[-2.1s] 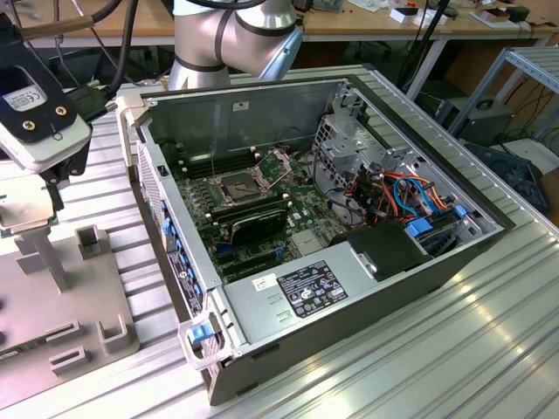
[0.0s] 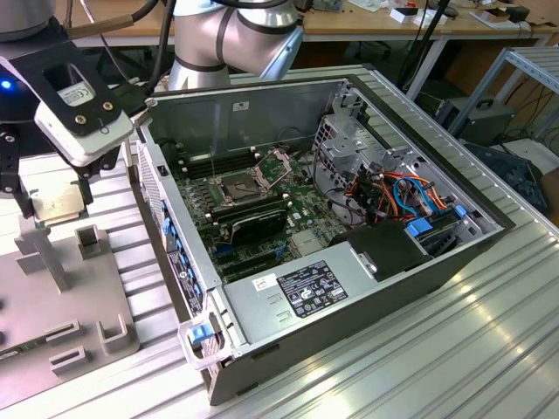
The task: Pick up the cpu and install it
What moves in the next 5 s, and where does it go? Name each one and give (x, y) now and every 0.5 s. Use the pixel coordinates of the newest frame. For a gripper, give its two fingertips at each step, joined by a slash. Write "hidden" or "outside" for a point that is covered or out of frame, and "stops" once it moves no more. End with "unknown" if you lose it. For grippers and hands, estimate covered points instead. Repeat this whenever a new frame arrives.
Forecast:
square silver CPU chip: (58, 204) (65, 203) (76, 200) (82, 199) (82, 199) (84, 198) (86, 198) (89, 197) (92, 197) stops
gripper: (86, 200)/(36, 211) (94, 198)/(45, 209) (102, 197)/(53, 208) (110, 195)/(62, 206) (110, 195)/(62, 206) (110, 195)/(63, 206) (115, 194)/(67, 205) (116, 193)/(70, 204) (117, 193)/(70, 204) stops

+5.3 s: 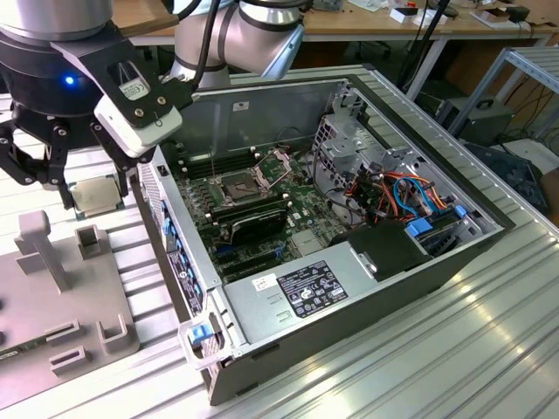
square silver CPU chip: (96, 196) (102, 194) (106, 193) (108, 193) (121, 190) (135, 188) (147, 185) (161, 182) (169, 181) (176, 179) (182, 178)
gripper: (122, 192)/(76, 203) (128, 191)/(82, 201) (131, 190)/(86, 201) (133, 190)/(88, 200) (142, 188)/(98, 198) (156, 185)/(113, 194) (168, 182)/(127, 191) (180, 180)/(140, 189) (191, 177)/(152, 186) stops

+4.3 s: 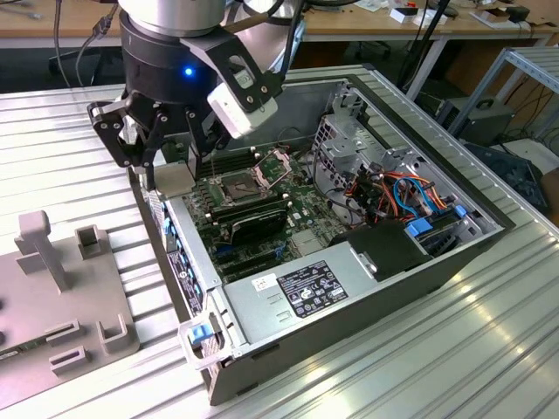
square silver CPU chip: (174, 180) (180, 178) (185, 177) (194, 175) (205, 173) (213, 171) (219, 170) (220, 170) (222, 170) (223, 169) (227, 169)
gripper: (193, 177)/(154, 185) (193, 177)/(155, 185) (198, 176)/(160, 184) (211, 173)/(174, 181) (222, 171)/(186, 179) (229, 169)/(195, 177) (234, 168)/(200, 176) (235, 168)/(201, 176) (235, 168)/(201, 176) (236, 168)/(202, 176) (241, 167)/(207, 175)

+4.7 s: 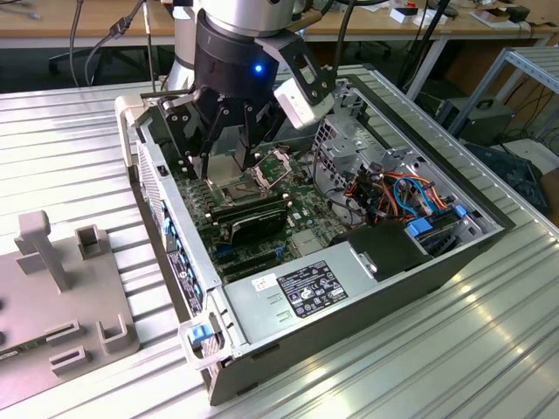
square silver CPU chip: (224, 169) (229, 168) (235, 167) (241, 166) (243, 166) (244, 166) (246, 166) (253, 165) (259, 164) (265, 163) (271, 162)
gripper: (238, 168)/(204, 175) (243, 166)/(210, 174) (250, 165)/(217, 172) (255, 164)/(223, 171) (257, 163)/(225, 171) (257, 163)/(225, 171) (258, 163)/(226, 170) (264, 162)/(232, 169) (271, 161)/(240, 168) (277, 160)/(247, 167) (283, 158)/(254, 165)

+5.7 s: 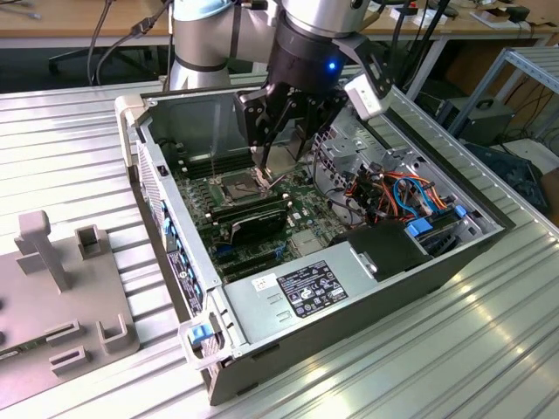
square silver CPU chip: (279, 161) (282, 160) (285, 159) (288, 159) (290, 158) (293, 158) (298, 158) (301, 157) (299, 155) (296, 152) (294, 149)
gripper: (290, 157)/(262, 164) (295, 156)/(266, 163) (298, 156)/(270, 162) (301, 155)/(273, 162) (301, 155)/(273, 162) (302, 155)/(274, 162) (306, 154)/(279, 161) (310, 153)/(283, 160) (310, 153)/(283, 159) (306, 149)/(279, 155) (303, 146)/(276, 152)

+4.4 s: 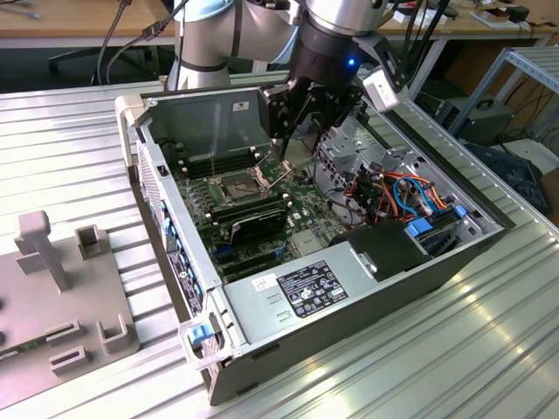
square silver CPU chip: (297, 153) (294, 150) (291, 147) (291, 146) (290, 146) (289, 145) (288, 144) (285, 143) (279, 140) (272, 137) (265, 135)
gripper: (307, 150)/(280, 156) (303, 146)/(277, 152) (301, 144)/(274, 150) (301, 144)/(274, 149) (300, 143)/(273, 149) (299, 142)/(272, 147) (299, 142)/(272, 147) (295, 141)/(268, 147) (289, 138)/(262, 144) (283, 135)/(257, 140) (277, 132)/(251, 137)

